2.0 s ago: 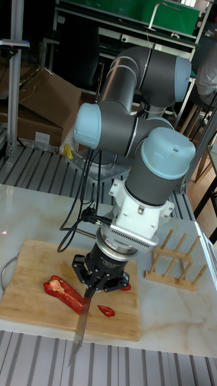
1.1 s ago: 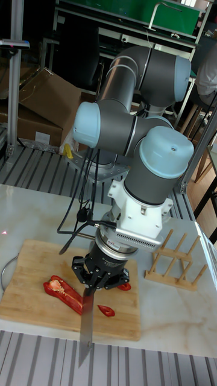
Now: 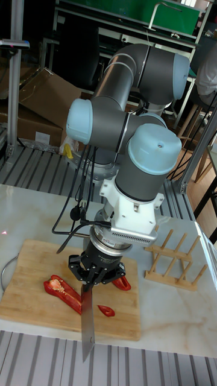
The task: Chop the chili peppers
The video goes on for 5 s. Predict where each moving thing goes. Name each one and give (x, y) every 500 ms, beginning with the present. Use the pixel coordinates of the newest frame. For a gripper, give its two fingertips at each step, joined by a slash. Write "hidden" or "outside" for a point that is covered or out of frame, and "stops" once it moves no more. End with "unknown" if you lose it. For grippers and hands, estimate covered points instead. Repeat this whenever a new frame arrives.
steel cleaver: (87, 312) (86, 312) (86, 312) (85, 313) (84, 314) (84, 314) (83, 314) (83, 315) (83, 315) (83, 315) (87, 315)
black two-finger gripper: (84, 290)/(89, 291) (84, 291)/(89, 292) (83, 291)/(88, 292) (83, 291)/(88, 292) (82, 292)/(87, 293) (82, 292)/(87, 293) (82, 293)/(87, 294) (81, 293)/(86, 294) (80, 293)/(86, 294) (80, 294)/(85, 295) (83, 294)/(88, 295)

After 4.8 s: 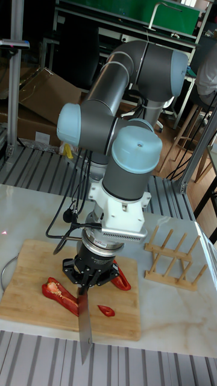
steel cleaver: (83, 315) (91, 316) (98, 316) (99, 316) (101, 315) (101, 311) (100, 308) (100, 308) (101, 308) (101, 308) (97, 300)
red chili pepper half: (63, 296) (71, 298) (77, 299) (78, 299) (80, 299) (80, 293) (79, 289) (78, 287) (74, 285) (70, 284) (69, 284)
black two-finger gripper: (80, 294)/(85, 295) (87, 294)/(92, 295) (93, 295)/(98, 296) (93, 295)/(99, 296) (94, 295)/(99, 296) (94, 290)/(99, 290) (93, 287)/(98, 287) (93, 287)/(98, 288) (93, 288)/(98, 288) (93, 288)/(98, 288) (90, 281)/(95, 282)

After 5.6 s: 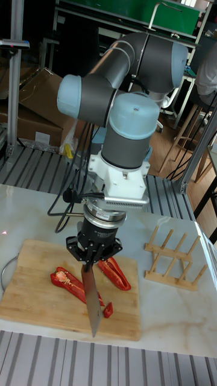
steel cleaver: (91, 289) (88, 288) (86, 288) (83, 287) stops
black two-finger gripper: (84, 271)/(89, 271) (83, 270)/(88, 271) (81, 270)/(86, 271) (80, 270)/(84, 271) stops

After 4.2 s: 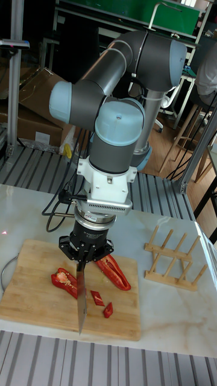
steel cleaver: (81, 288) (82, 288) (82, 289) (82, 289) (83, 289) (82, 290) (82, 291) (82, 291) (81, 292) (82, 293) (83, 294)
black two-finger gripper: (78, 271)/(83, 271) (79, 271)/(83, 272) (79, 271)/(84, 272) (79, 271)/(84, 272) (80, 272)/(84, 272) (79, 272)/(84, 273) (79, 273)/(84, 274) (79, 274)/(84, 274) (80, 274)/(85, 275) (81, 275)/(86, 276) (82, 276)/(87, 277)

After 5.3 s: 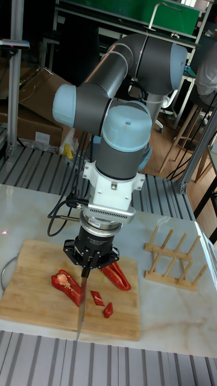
steel cleaver: (83, 295) (82, 296) (81, 296) (81, 297) (81, 297) (81, 297) (80, 297) (78, 299) (77, 299) stops
black two-finger gripper: (82, 277)/(87, 278) (82, 278)/(86, 279) (81, 279)/(86, 280) (80, 279)/(85, 280) (80, 280)/(85, 281) (81, 279)/(86, 280) (81, 279)/(85, 280) (79, 280)/(84, 281) stops

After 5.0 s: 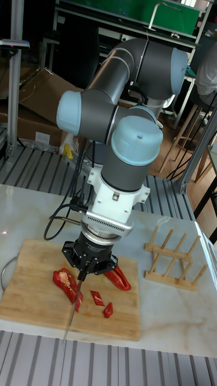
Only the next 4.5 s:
black two-finger gripper: (78, 280)/(83, 281) (78, 279)/(83, 281) (78, 279)/(82, 281) (78, 280)/(83, 282) (78, 281)/(83, 283) (78, 282)/(82, 284) (77, 283)/(82, 284) (77, 283)/(82, 285) stops

